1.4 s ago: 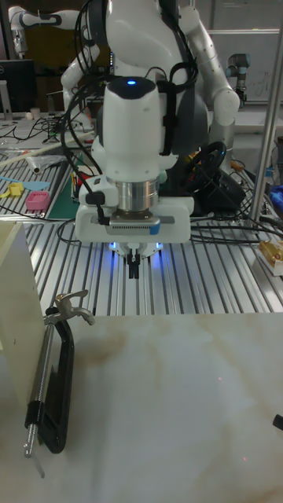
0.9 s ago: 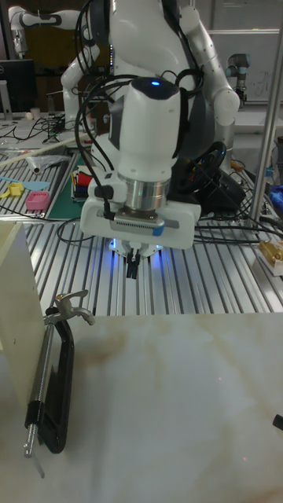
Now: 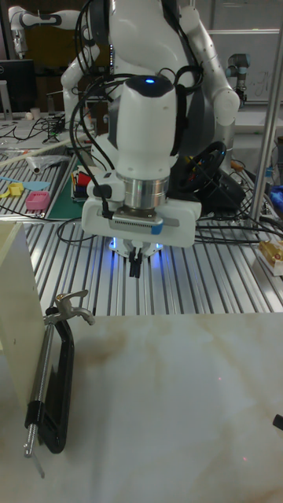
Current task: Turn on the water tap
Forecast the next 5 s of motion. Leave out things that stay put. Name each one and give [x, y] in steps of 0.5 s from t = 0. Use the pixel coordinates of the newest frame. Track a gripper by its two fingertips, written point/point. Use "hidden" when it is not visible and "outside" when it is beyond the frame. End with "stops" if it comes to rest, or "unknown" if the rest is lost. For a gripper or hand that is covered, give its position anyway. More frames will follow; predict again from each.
robot gripper: [132, 277]/[138, 278] [132, 277]/[138, 278] [133, 277]/[138, 278] [133, 277]/[138, 278] [133, 277]/[139, 278] [134, 276]/[139, 277] [135, 277]/[140, 278] [136, 279]/[141, 280] [133, 281]/[138, 282] [127, 285]/[132, 285] [120, 285]/[125, 286]

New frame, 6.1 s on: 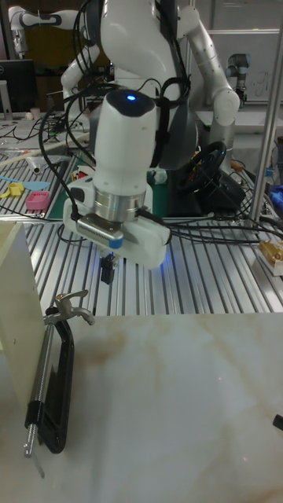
robot gripper: [104, 282]/[109, 284] [98, 289]/[103, 291] [93, 297]/[97, 299] [89, 300]/[94, 302] [87, 300]/[92, 302] [86, 300]/[90, 303] [86, 299]/[90, 301] [85, 298]/[90, 300] [85, 295]/[90, 298] [85, 293]/[89, 296] [82, 293]/[87, 296]

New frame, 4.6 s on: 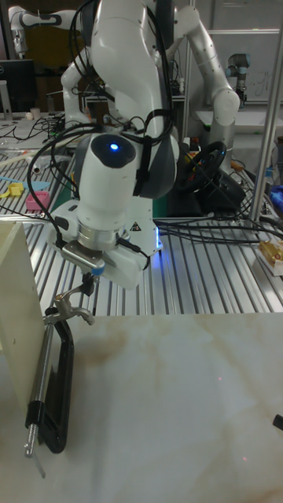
metal tap handle: [70, 294] [69, 293] [67, 293] [66, 292] [65, 292] [65, 292] [65, 292] [65, 292] stops
robot gripper: [84, 293]/[89, 296] [82, 293]/[86, 295] [79, 292]/[83, 295] [76, 291]/[80, 293] [76, 289]/[80, 291] [78, 285]/[82, 288] [80, 282]/[84, 285] [79, 282]/[83, 284] [76, 284]/[80, 286] [72, 285]/[77, 288] [71, 286]/[75, 288]

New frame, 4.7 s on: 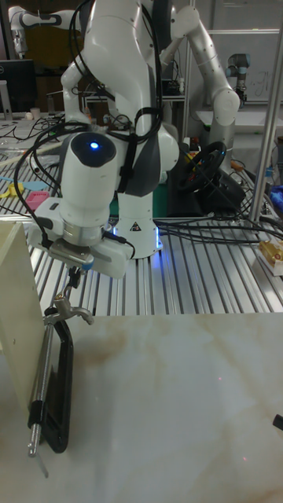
robot gripper: [71, 286]/[76, 288] [71, 286]/[75, 288] [69, 286]/[74, 288] [68, 286]/[72, 288] [67, 286]/[71, 288] [65, 286]/[70, 288] [66, 286]/[71, 289] [70, 286]/[75, 289] [74, 286]/[79, 289] [81, 281]/[86, 283] [88, 276]/[92, 277]

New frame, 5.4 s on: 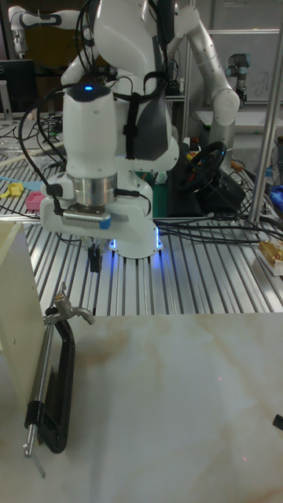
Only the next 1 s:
robot gripper: [93, 271]/[98, 272] [94, 269]/[100, 269] [96, 266]/[101, 267]

